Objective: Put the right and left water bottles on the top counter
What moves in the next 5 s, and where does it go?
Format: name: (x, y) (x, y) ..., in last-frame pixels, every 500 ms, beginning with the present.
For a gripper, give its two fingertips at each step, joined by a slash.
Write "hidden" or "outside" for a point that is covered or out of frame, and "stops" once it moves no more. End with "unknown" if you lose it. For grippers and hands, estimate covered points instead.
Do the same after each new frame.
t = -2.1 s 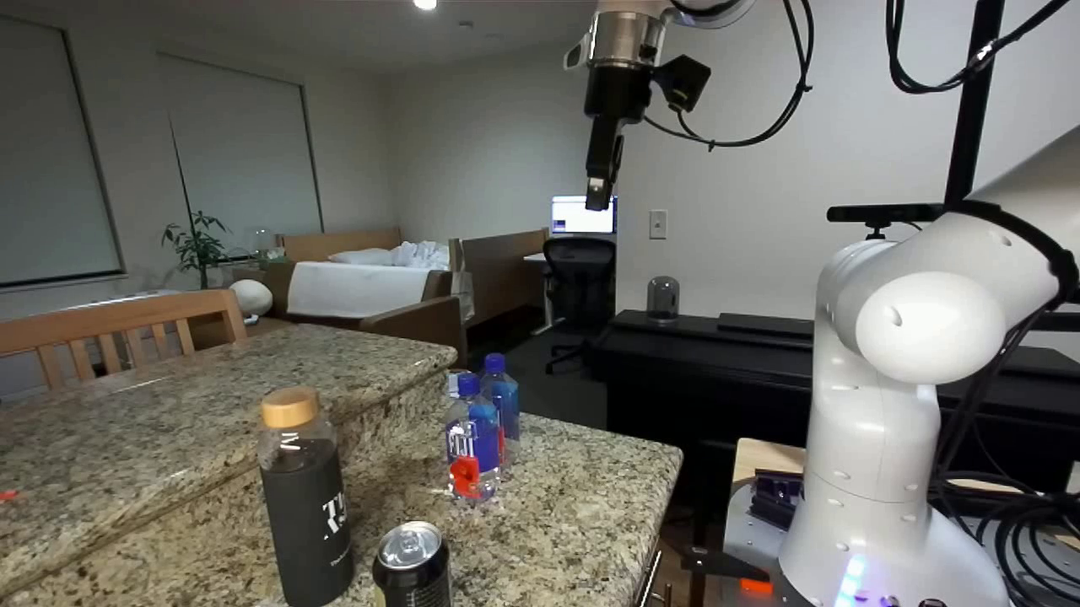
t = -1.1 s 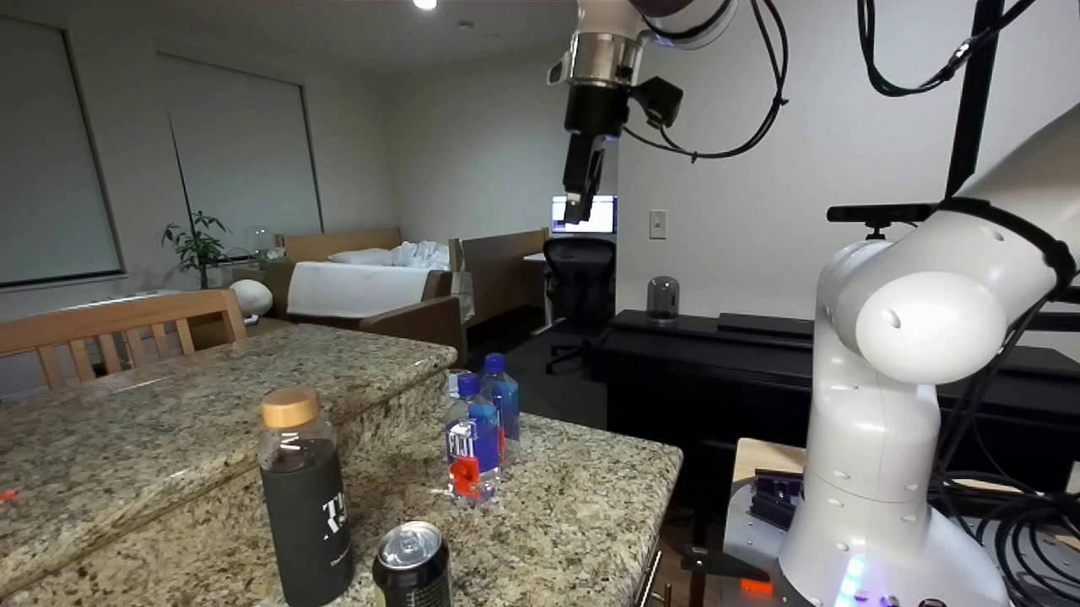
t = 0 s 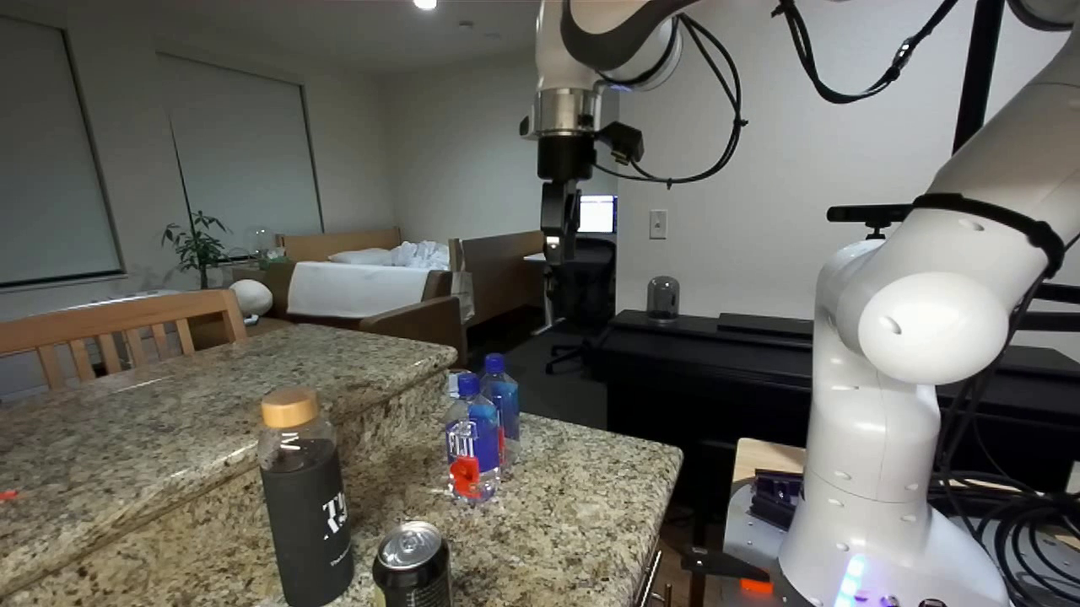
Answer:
gripper: (568, 260)/(555, 267) (547, 290)/(531, 298) (531, 313)/(513, 324) (528, 321)/(511, 333) (506, 330)/(485, 344) (502, 343)/(478, 357) (518, 354)/(493, 366) (515, 362)/(490, 376) (507, 372)/(491, 381) (505, 372)/(495, 378) (508, 360)/(498, 366)

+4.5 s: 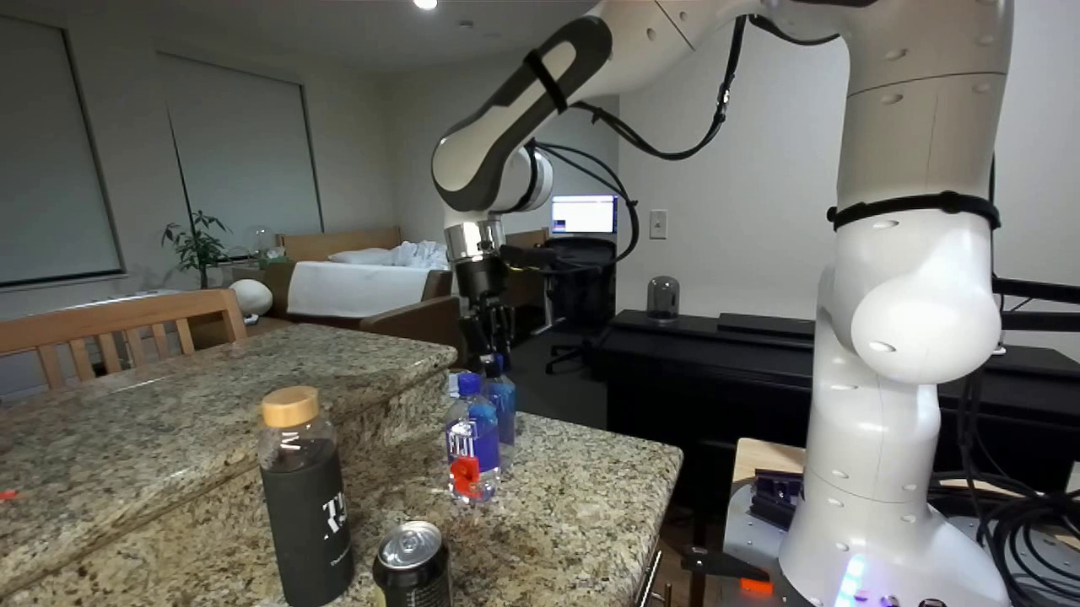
Fiji water bottle with blue cap: (494, 415) (500, 402) (479, 363) (439, 326) (398, 306) (384, 298) (386, 306) (380, 316) (377, 324) stops
gripper: (505, 372)/(495, 378) (508, 362)/(499, 368) (490, 325)/(480, 329) (452, 286)/(439, 289) (410, 263)/(394, 265) (399, 259)/(382, 260) (401, 269)/(383, 270) (391, 279)/(373, 280) (390, 273)/(366, 275) (400, 266)/(352, 269) (405, 262)/(355, 265)

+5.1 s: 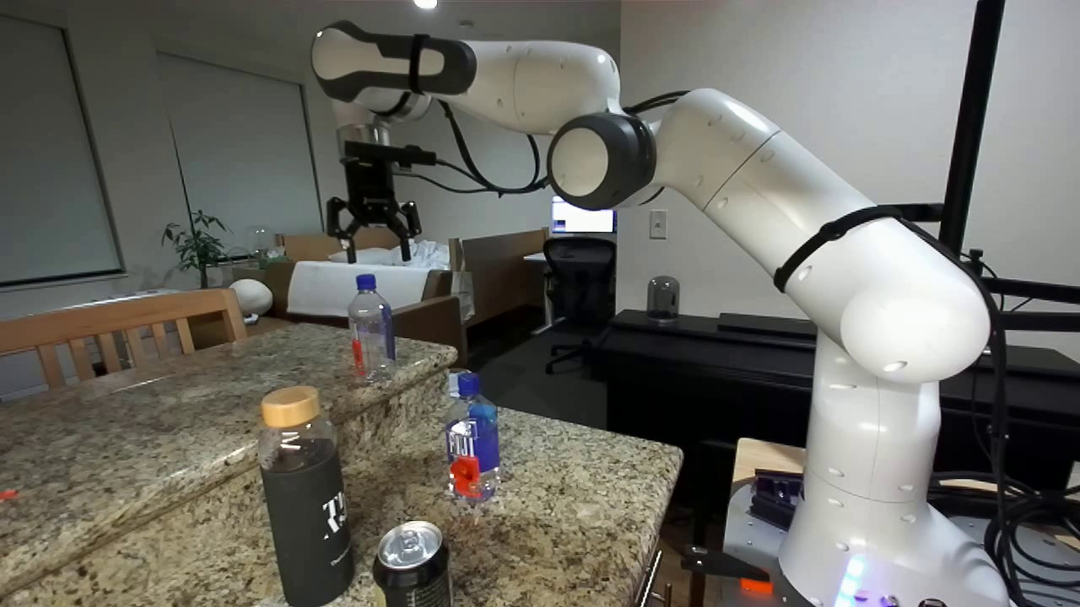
gripper: (406, 261)/(356, 264) (434, 240)/(386, 243) (471, 234)/(433, 236) (489, 246)/(456, 249) (487, 246)/(454, 250) (483, 235)/(451, 239) (487, 248)/(458, 252) (502, 275)/(474, 280) stops

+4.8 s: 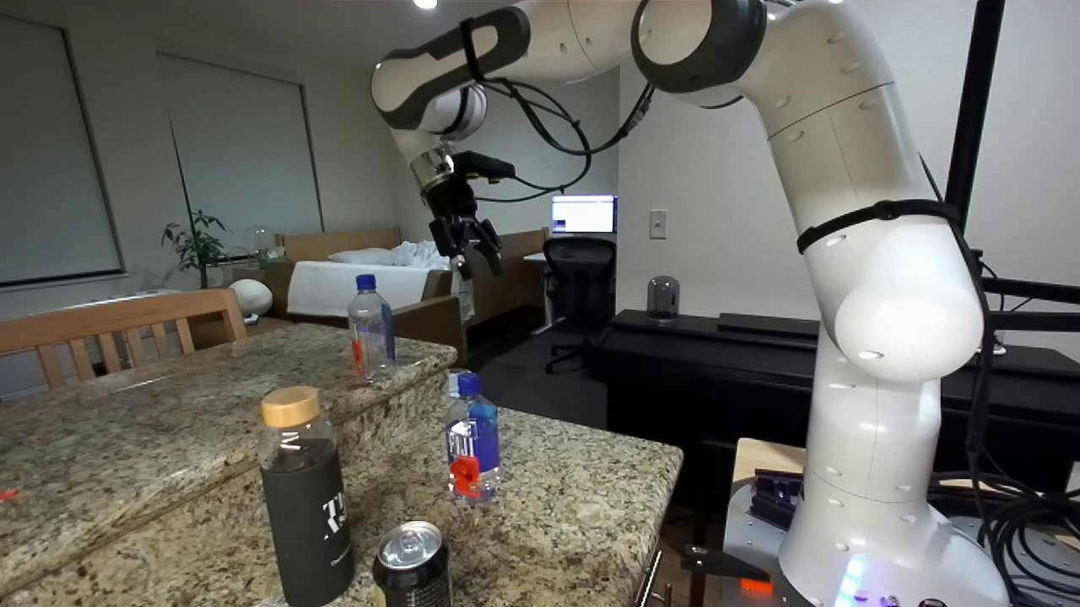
gripper: (500, 275)/(472, 280) (496, 275)/(467, 280) (506, 287)/(479, 291) (527, 308)/(506, 314) (510, 327)/(493, 338) (493, 346)/(478, 361) (483, 359)/(468, 377) (480, 373)/(466, 393) (476, 394)/(466, 409) (468, 396)/(463, 405) (468, 391)/(463, 400)

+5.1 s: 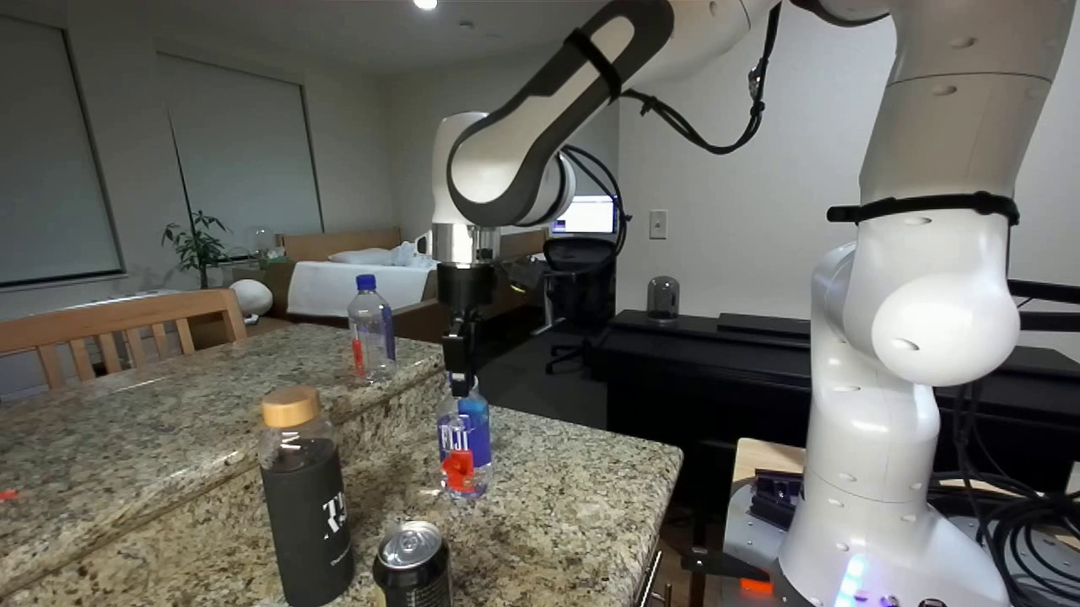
Fiji water bottle with blue cap: (464, 438) (443, 401) (413, 347) (360, 329) (326, 317) (313, 330) (300, 344) stops
gripper: (467, 388)/(461, 397) (447, 348)/(441, 355) (418, 296)/(409, 300) (364, 276)/(350, 279) (332, 267)/(314, 269) (316, 283)/(297, 286) (303, 302)/(284, 306) (303, 293)/(275, 297) (314, 271)/(261, 277) (347, 240)/(295, 243) (421, 222)/(382, 226)

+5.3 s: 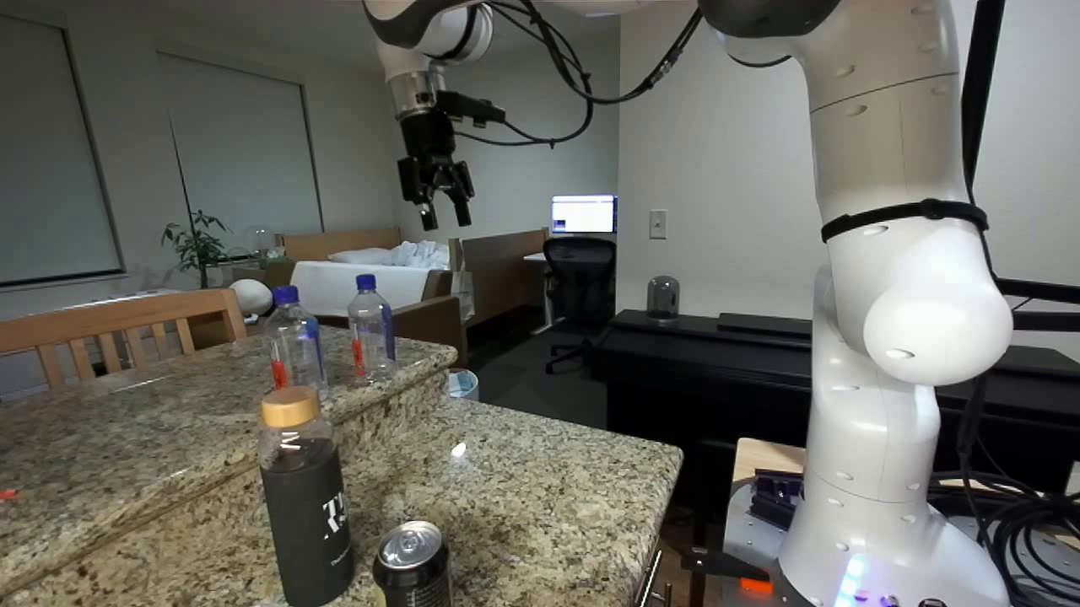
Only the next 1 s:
gripper: (465, 226)/(434, 231) (500, 246)/(476, 252) (535, 276)/(516, 284)

